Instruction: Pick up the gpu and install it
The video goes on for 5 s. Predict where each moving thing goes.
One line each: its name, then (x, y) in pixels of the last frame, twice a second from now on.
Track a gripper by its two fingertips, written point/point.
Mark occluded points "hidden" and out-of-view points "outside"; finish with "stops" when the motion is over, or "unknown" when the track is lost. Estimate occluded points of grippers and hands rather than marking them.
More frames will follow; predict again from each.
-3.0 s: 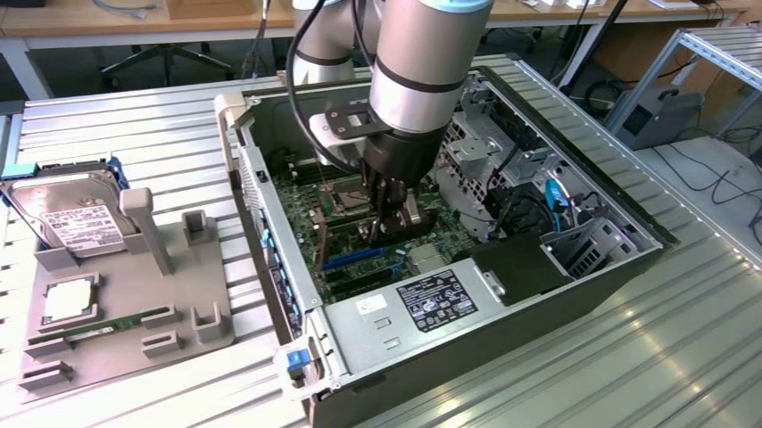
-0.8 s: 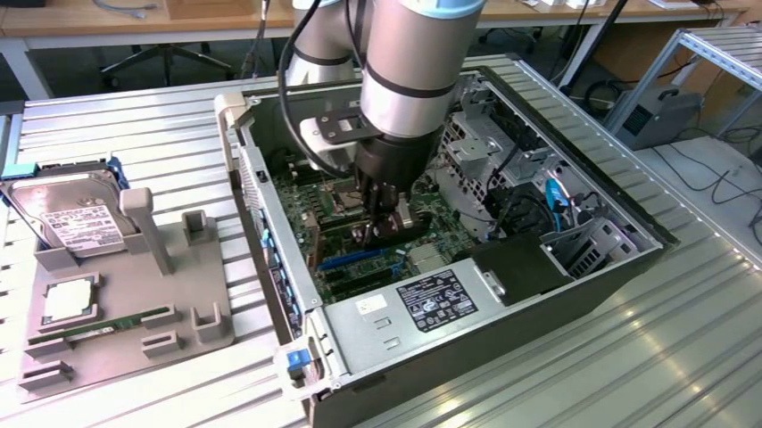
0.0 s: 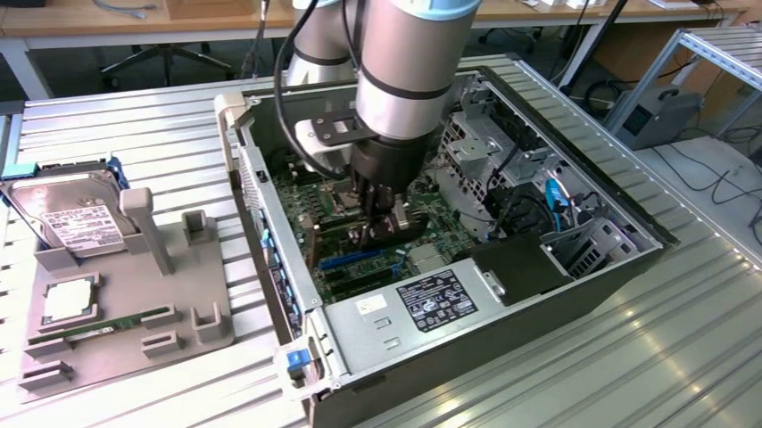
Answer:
gripper: (367, 228)/(372, 239) (366, 228)/(371, 239) (365, 227)/(370, 238) (363, 227)/(368, 238) (361, 227)/(366, 239) (359, 226)/(364, 238) (356, 227)/(361, 238) stops

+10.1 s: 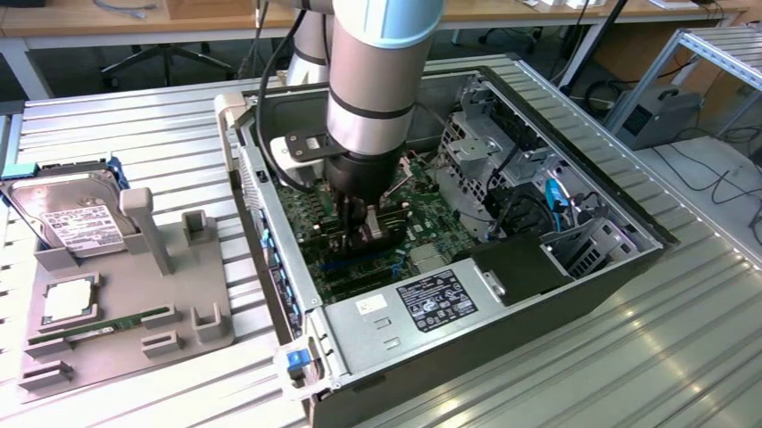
gripper: (347, 236)/(352, 249) (346, 232)/(354, 252) (346, 227)/(355, 247) (347, 217)/(356, 237) (349, 212)/(358, 232) (363, 217)/(365, 223) (374, 217)/(374, 217) stops

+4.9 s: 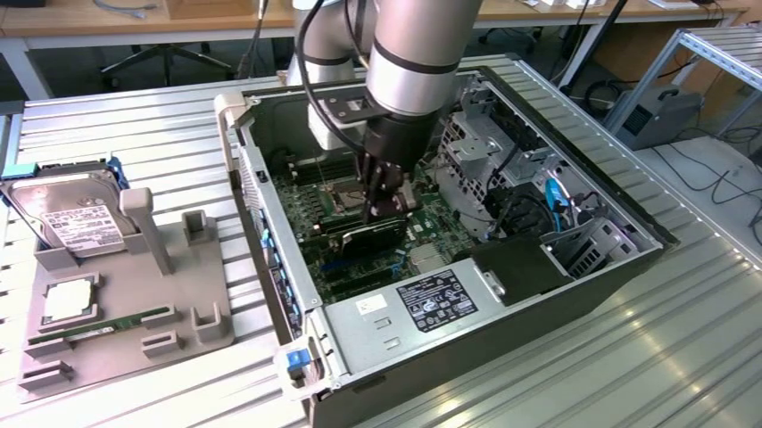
gripper: (371, 219)/(371, 219) (361, 222)/(361, 223) (349, 227)/(349, 227) (342, 230)/(342, 231) stops

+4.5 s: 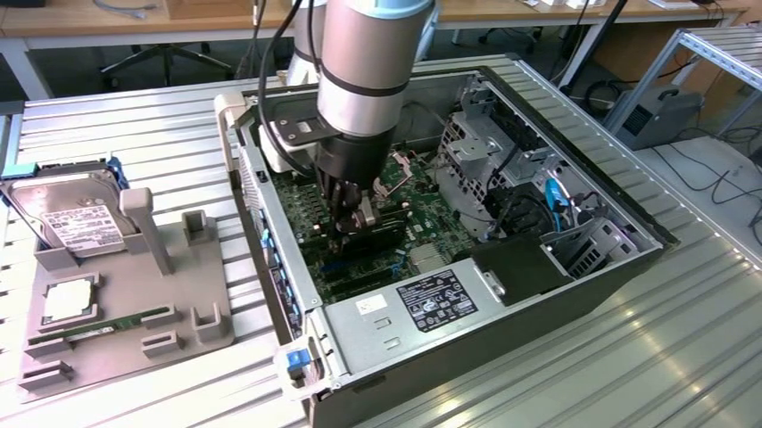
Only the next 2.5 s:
gripper: (337, 235)/(337, 235) (339, 229)/(339, 230) (346, 224)/(346, 224) (362, 220)/(362, 220) (374, 216)/(375, 216) (378, 215)/(378, 215)

